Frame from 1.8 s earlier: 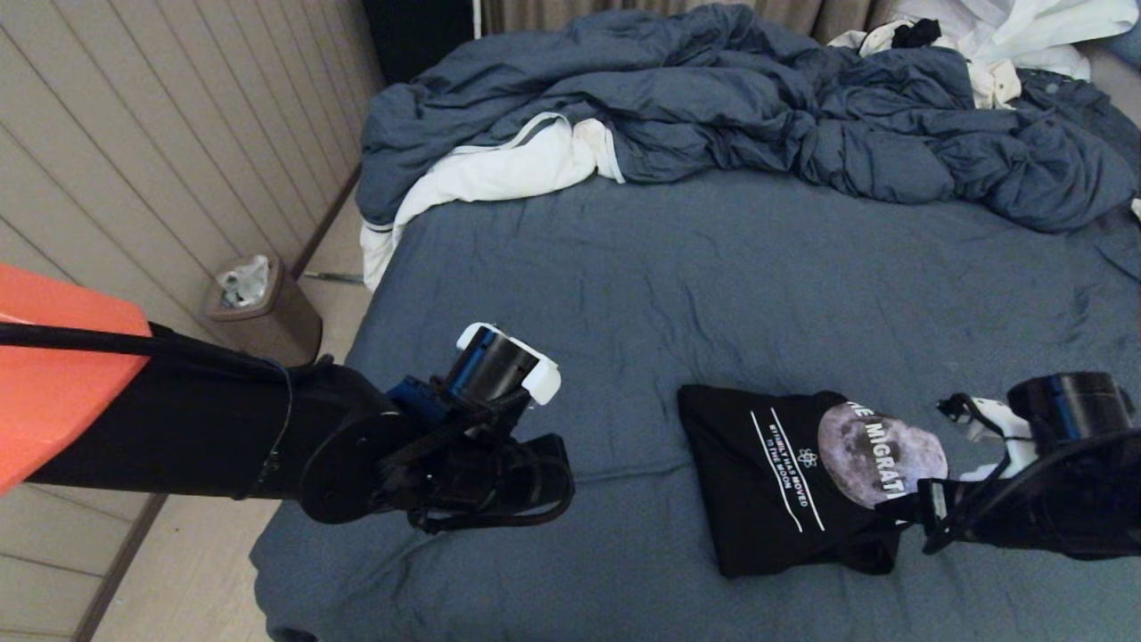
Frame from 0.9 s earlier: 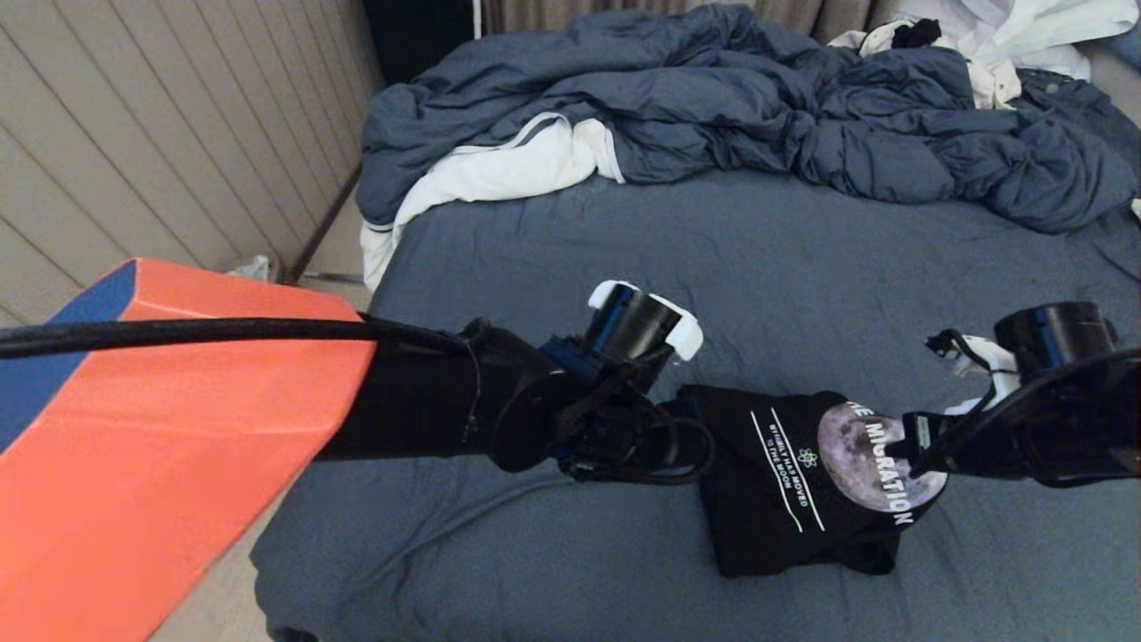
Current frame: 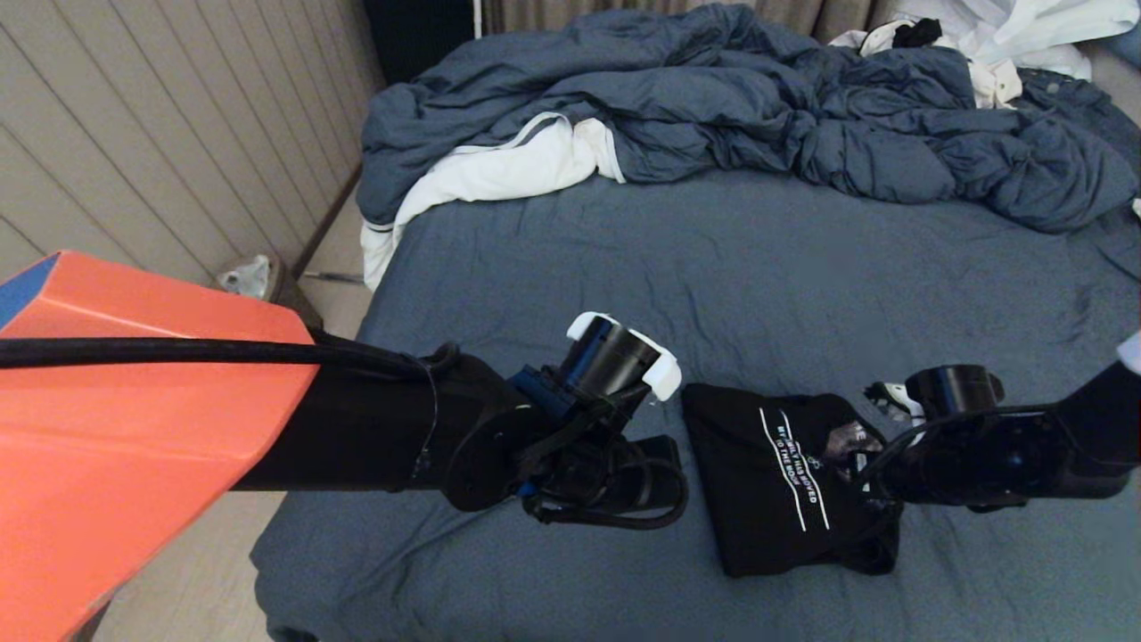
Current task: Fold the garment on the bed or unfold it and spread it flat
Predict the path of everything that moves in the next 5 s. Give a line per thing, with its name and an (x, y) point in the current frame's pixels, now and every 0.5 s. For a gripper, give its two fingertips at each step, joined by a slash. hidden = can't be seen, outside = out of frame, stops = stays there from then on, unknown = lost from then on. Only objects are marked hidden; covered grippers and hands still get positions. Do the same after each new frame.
robot's left gripper: (658, 494)/(660, 494) (654, 488)/(656, 488) (652, 490)/(654, 490) (658, 486)/(660, 486) (651, 466)/(653, 465) (645, 461)/(647, 460) (643, 457)/(645, 457) (640, 463)/(643, 463) (636, 468)/(638, 468) (580, 429)/(582, 428) (379, 397)/(381, 396)
robot's right gripper: (860, 492)/(862, 492) (894, 476)/(897, 476) (907, 531)/(909, 531) (889, 534)/(891, 535) (893, 566)/(896, 566) (901, 527)/(904, 527) (894, 416)/(897, 416) (832, 429)/(834, 429) (822, 447)/(824, 448) (856, 398)/(858, 398) (893, 417)/(896, 417)

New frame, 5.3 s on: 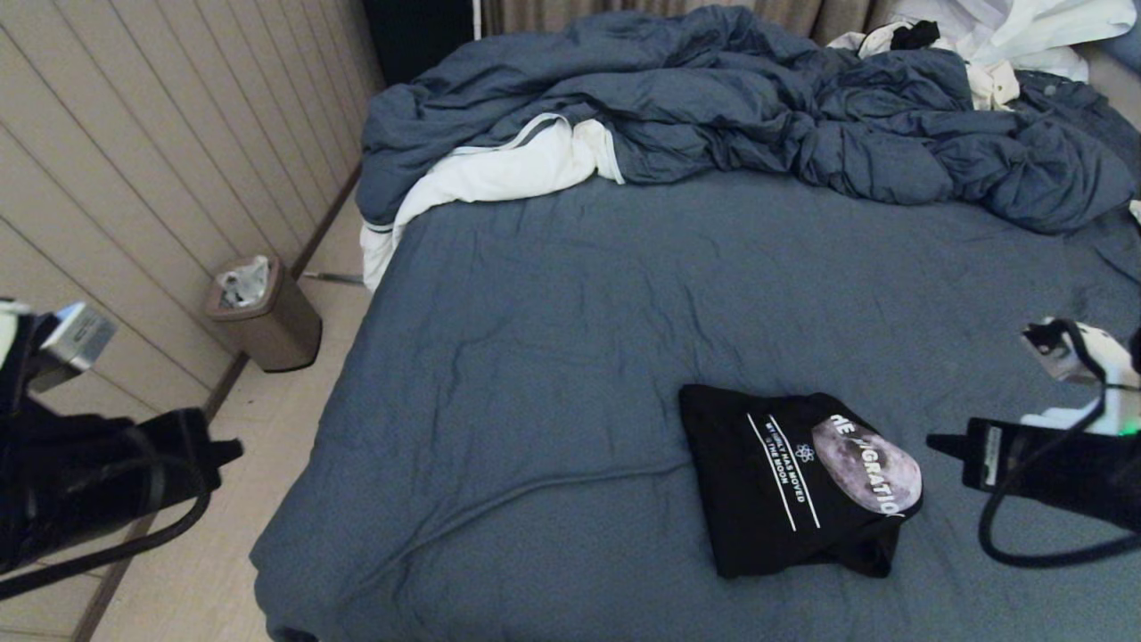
robot's left gripper: (234, 448)/(236, 447) (10, 625)/(13, 624) outside outside outside stops
robot's right gripper: (932, 449)/(935, 449) (1050, 575)/(1053, 575) outside outside outside outside outside outside outside outside outside

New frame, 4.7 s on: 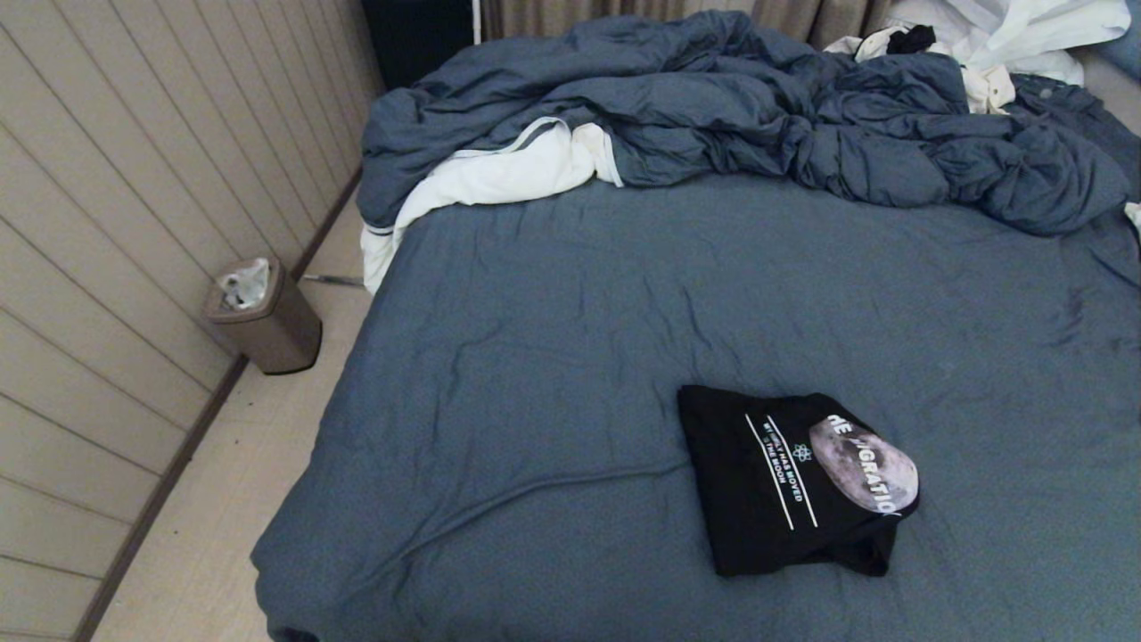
black T-shirt with moon print: (795, 481) (795, 481) (795, 481) (795, 481) (795, 481) (796, 481) (796, 480) (793, 480) (753, 472) (706, 463) (649, 469)
robot's right gripper: outside (1085, 371)/(1089, 371) (822, 458)/(825, 456) (704, 485)/(742, 458) (682, 493)/(737, 451) (687, 489)/(745, 445) (709, 490)/(770, 447) (722, 478)/(748, 460) (716, 466)/(719, 463) (648, 443)/(652, 440) (565, 463)/(567, 460)

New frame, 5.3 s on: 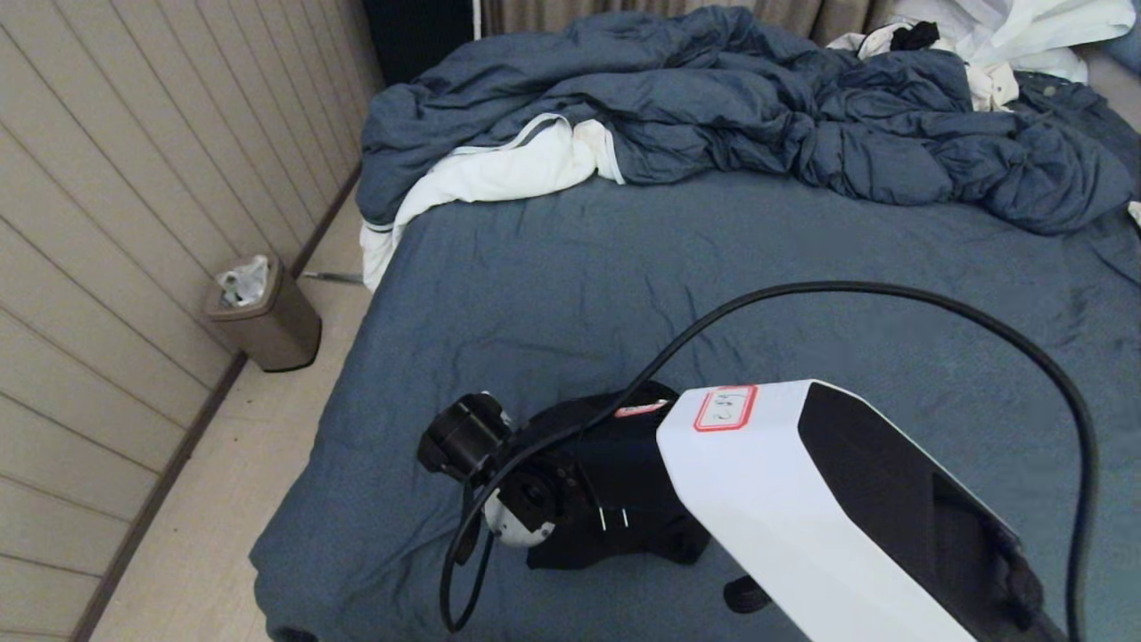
robot's left gripper: outside outside outside outside outside outside outside outside outside (223, 494)/(225, 494) (422, 455)/(424, 455)
robot's right gripper: (550, 467)/(555, 462) (532, 481)/(570, 444) (537, 422)/(600, 378) (709, 305)/(715, 303) (903, 405)/(907, 405) (956, 489)/(959, 489) (969, 493)/(973, 493) (935, 486)/(939, 486) (892, 458)/(896, 458) (839, 441)/(841, 441) (807, 457)/(810, 458)

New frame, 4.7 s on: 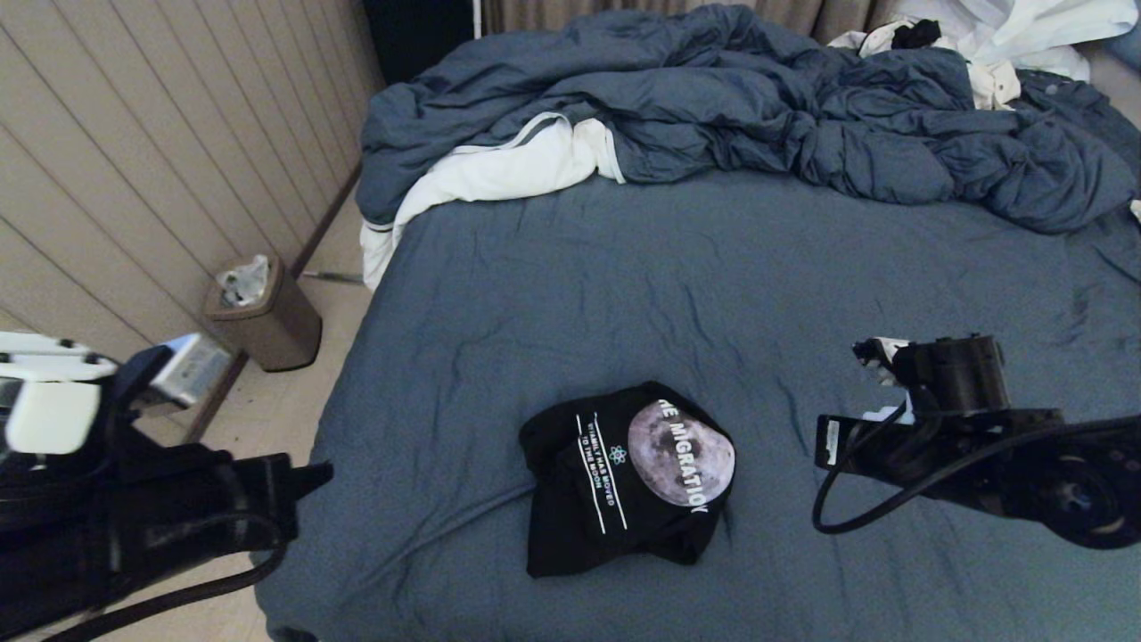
robot's left gripper: (326, 472)/(328, 472) (483, 456)/(485, 456) (504, 477)/(505, 477) (513, 476)/(515, 476) (517, 479)/(519, 479) (517, 480)/(519, 480) (546, 465)/(548, 464) (592, 464)/(598, 464) (559, 451)/(616, 450) (566, 444)/(636, 436) (585, 453)/(609, 450)
robot's right gripper: (822, 444)/(825, 445) (787, 459)/(789, 460) (724, 454)/(726, 454) (664, 444)/(666, 444) (576, 459)/(578, 458) (540, 454)/(542, 453) (621, 368)/(623, 368) (677, 357)/(679, 357) stops

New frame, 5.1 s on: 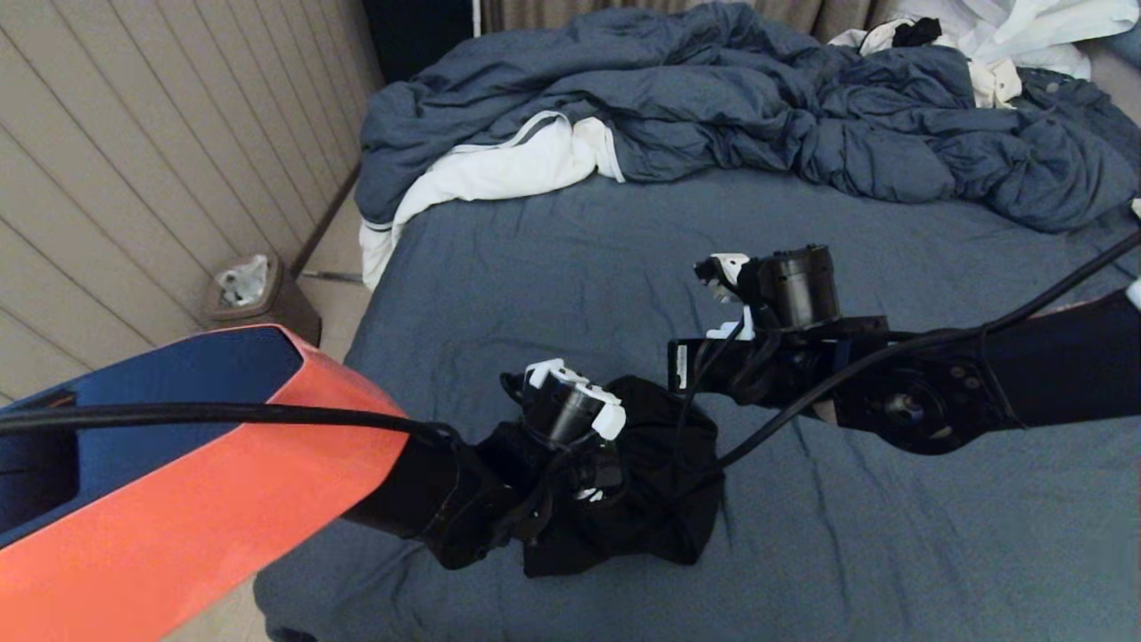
black T-shirt with moon print: (617, 473) (568, 454) (505, 444) (488, 453) (485, 457) stops
robot's left gripper: (593, 449)/(596, 448) (498, 388)/(501, 387) (379, 387)/(382, 386) (367, 418)/(369, 417) (317, 396)/(360, 372) (266, 369)/(328, 333) (392, 385)/(466, 365) (438, 401)/(514, 393) (437, 391)/(510, 391) (432, 387)/(503, 393) (440, 383)/(467, 384)
robot's right gripper: (673, 360)/(676, 360) (670, 365)/(672, 365) (668, 368)/(670, 368) (662, 374)/(665, 373) stops

